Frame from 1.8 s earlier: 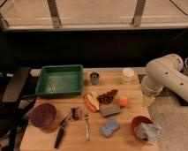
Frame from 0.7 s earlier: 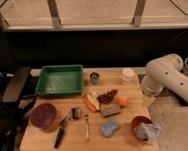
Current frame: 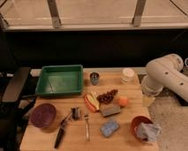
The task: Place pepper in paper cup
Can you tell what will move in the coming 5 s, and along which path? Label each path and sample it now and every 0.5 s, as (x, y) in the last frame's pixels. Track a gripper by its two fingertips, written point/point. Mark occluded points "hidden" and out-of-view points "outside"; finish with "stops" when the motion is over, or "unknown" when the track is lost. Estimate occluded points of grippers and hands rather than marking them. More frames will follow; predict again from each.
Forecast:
robot's right gripper: (145, 106)/(140, 89) (144, 106)/(140, 88) (129, 104)/(125, 87) (113, 104)/(111, 88) (112, 106)/(109, 89) (99, 108)/(96, 92) (94, 111)/(91, 96) (92, 113)/(90, 100) (91, 115)/(89, 102) (90, 113)/(88, 105) (89, 110)/(89, 108)

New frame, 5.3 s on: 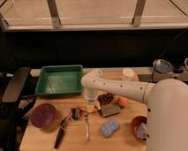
red chili pepper: (89, 110) (89, 110) (88, 102) (96, 83) (103, 72) (109, 65) (115, 58) (120, 57) (123, 58) (125, 60) (126, 62)
robot's right gripper: (89, 110)/(89, 109) (89, 110)/(89, 109) (91, 102)/(91, 101) (98, 84)/(98, 83) (109, 71)/(109, 70) (110, 68)/(110, 67) (119, 60)/(119, 59) (125, 59)/(125, 59) (125, 61)/(126, 60) (127, 63)/(127, 62) (126, 67)/(130, 63)

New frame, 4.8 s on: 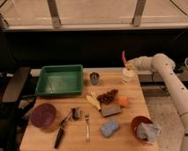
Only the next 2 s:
red chili pepper: (125, 61) (126, 63) (127, 66) (127, 71) (127, 74)
robot's right gripper: (127, 65)/(128, 63) (125, 70)/(133, 62) (124, 73)/(134, 64) (124, 73)/(134, 64) (124, 70)/(134, 60)

